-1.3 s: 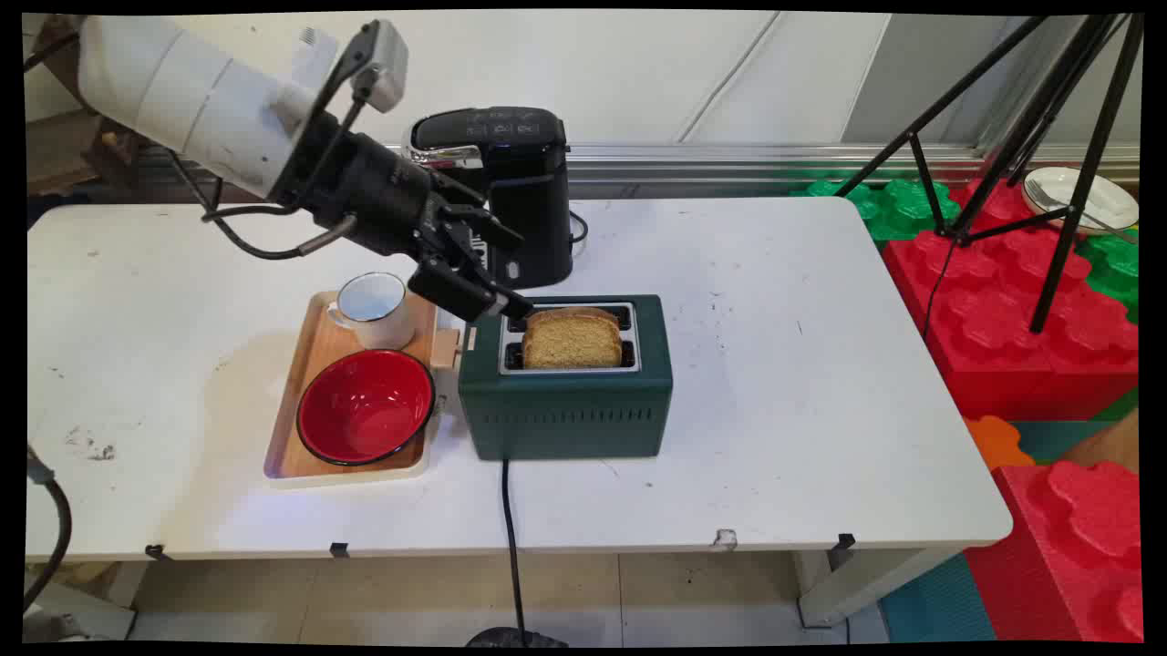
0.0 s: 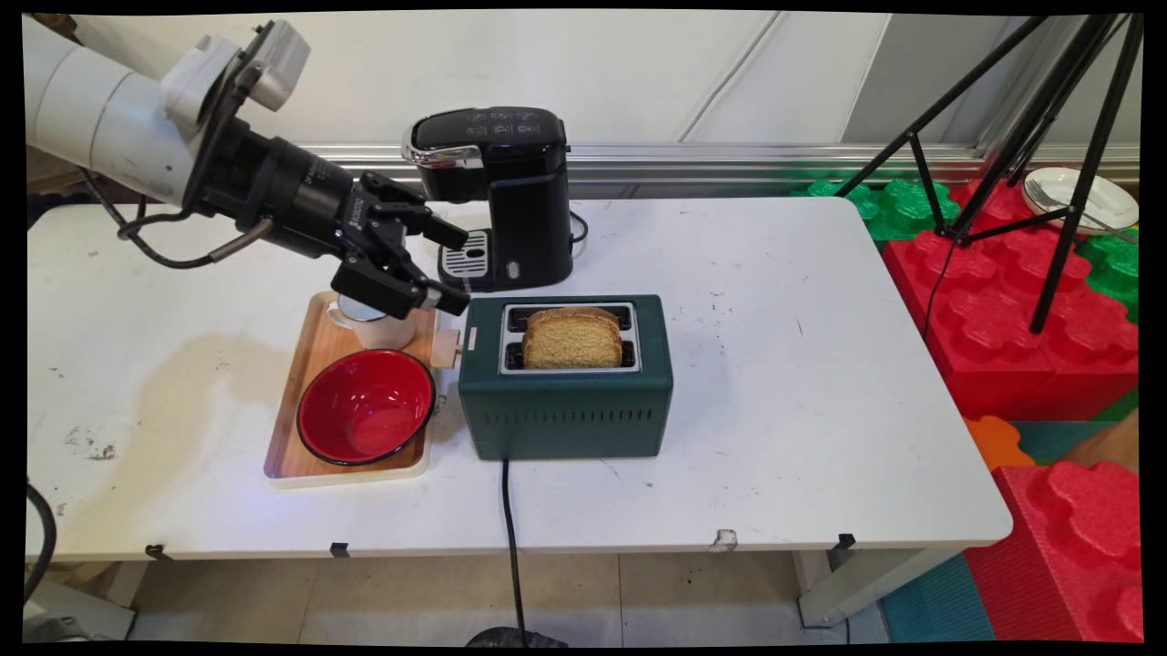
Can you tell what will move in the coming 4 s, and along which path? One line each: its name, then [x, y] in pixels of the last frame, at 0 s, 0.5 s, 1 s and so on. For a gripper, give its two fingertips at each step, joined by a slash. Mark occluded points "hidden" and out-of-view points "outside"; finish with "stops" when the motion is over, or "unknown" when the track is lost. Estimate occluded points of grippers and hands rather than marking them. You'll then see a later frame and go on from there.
toaster lever: [445, 348] [445, 348] [445, 348] [445, 348] [445, 348] [445, 350] [447, 360] [449, 374] [449, 383]
black robot gripper: [463, 304]/[465, 239] [456, 313]/[457, 248] [451, 314]/[450, 282] [439, 320]/[442, 310] [444, 329]/[449, 320] [453, 339]/[459, 330] [459, 353]/[464, 343] [458, 366]/[464, 357] [456, 375]/[461, 366]

